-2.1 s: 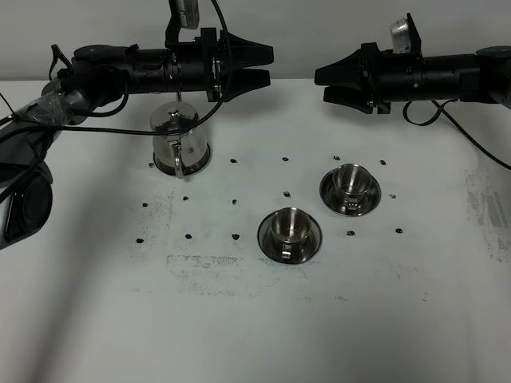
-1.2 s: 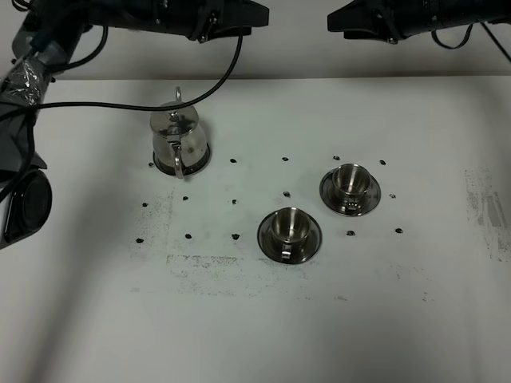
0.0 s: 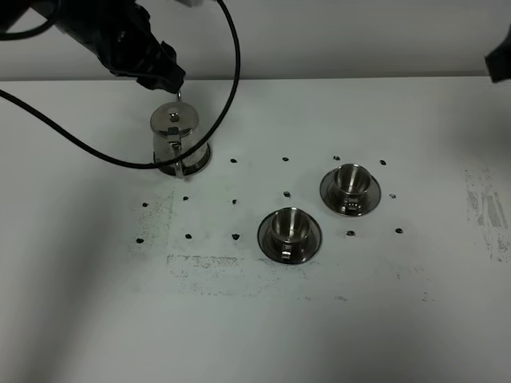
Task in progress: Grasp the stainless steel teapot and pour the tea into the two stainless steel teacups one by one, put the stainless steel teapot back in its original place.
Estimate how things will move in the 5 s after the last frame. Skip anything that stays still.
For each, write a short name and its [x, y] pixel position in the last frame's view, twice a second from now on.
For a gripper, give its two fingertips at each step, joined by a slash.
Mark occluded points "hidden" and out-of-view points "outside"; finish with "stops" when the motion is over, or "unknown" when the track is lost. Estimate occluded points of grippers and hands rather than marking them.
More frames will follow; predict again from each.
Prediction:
left gripper: [184, 76]/[177, 91] [191, 105]/[185, 116] [194, 119]/[187, 131] [203, 128]/[196, 140] [200, 125]/[192, 138] [197, 126]/[188, 139] [191, 125]/[183, 139] [206, 140]/[200, 154] [235, 166]/[231, 180] [242, 179]/[239, 193] [221, 179]/[218, 192]

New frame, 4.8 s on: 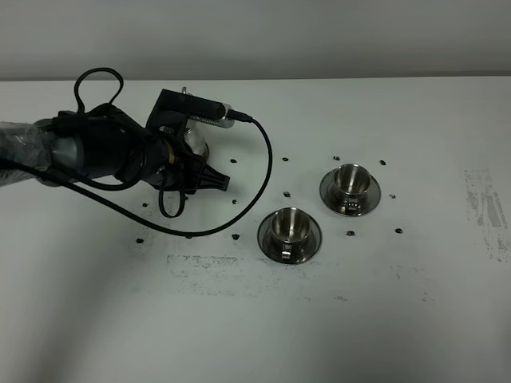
left gripper: [229, 177]/[226, 191] [208, 180]/[205, 194] [158, 145]/[156, 165] [139, 128]/[151, 149] [145, 134]/[173, 152] [142, 141]/[181, 155] [139, 144]/[186, 154] [138, 142]/[185, 152] [139, 142]/[184, 152] [146, 144]/[180, 152] [162, 146]/[171, 150]

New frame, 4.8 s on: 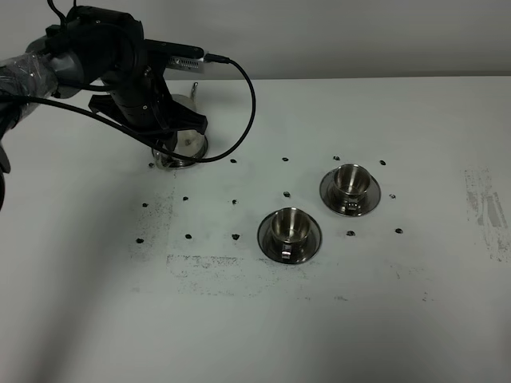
stainless steel teapot: [178, 128] [178, 128] [193, 116] [235, 105] [256, 115] [276, 127] [292, 137] [290, 139] [294, 143] [294, 138] [296, 135]
left gripper: [162, 146]/[171, 150] [163, 147]/[170, 150] [172, 134]/[179, 138] [207, 122]/[214, 126] [227, 123]/[231, 129] [245, 126]/[247, 133] [260, 127]/[259, 136] [261, 126]/[259, 134] [269, 124]/[266, 133] [272, 117]/[269, 126] [274, 114]/[271, 122]

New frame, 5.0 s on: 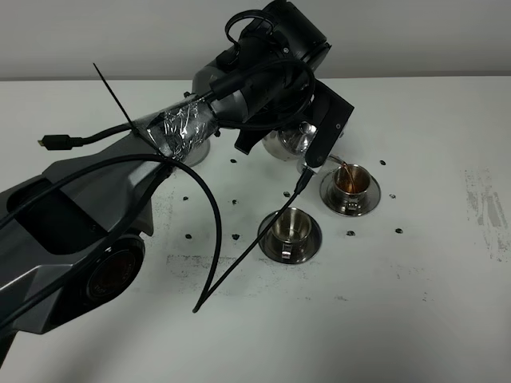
stainless steel teapot: [296, 135] [299, 134] [302, 133] [303, 132] [304, 132] [304, 132] [303, 134] [301, 137] [296, 133] [287, 142] [283, 156]
left gripper: [275, 113]/[271, 122] [279, 111]/[276, 120] [283, 109]/[279, 118] [286, 107]/[282, 116] [287, 107]/[283, 116] [287, 107]/[283, 116] [284, 110]/[280, 119] [277, 118]/[274, 126] [265, 123]/[263, 131] [252, 137]/[251, 145] [248, 150]/[247, 159]

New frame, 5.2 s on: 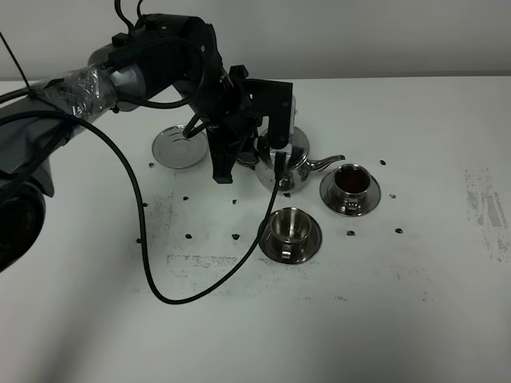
stainless steel teapot: [283, 159] [276, 151] [269, 143] [204, 186] [206, 187] [220, 185] [220, 178] [225, 176] [228, 172] [234, 169] [238, 167]
left gripper: [248, 152]/[247, 161] [240, 146]/[239, 154] [232, 139]/[232, 148] [169, 166]/[165, 174] [176, 165]/[172, 174] [192, 161]/[188, 170] [197, 153]/[192, 161] [203, 149]/[198, 157] [207, 145]/[203, 153] [215, 141]/[211, 149] [222, 138]/[217, 146]

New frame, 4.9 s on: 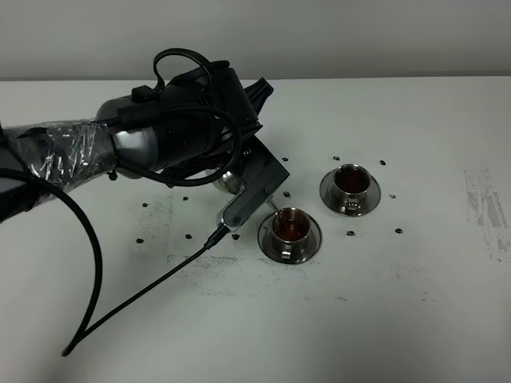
stainless steel teapot: [238, 167] [240, 166] [240, 165] [240, 165] [241, 166] [241, 166] [240, 165] [239, 163] [233, 174] [212, 220] [210, 247]
left gripper: [221, 138]/[216, 146] [224, 137]/[220, 145] [224, 137]/[220, 145] [225, 137]/[220, 145] [225, 137]/[221, 145] [226, 137]/[221, 145] [219, 140]/[215, 148] [211, 143]/[208, 153] [197, 161]/[196, 171] [172, 220]/[172, 230] [172, 255]/[175, 265]

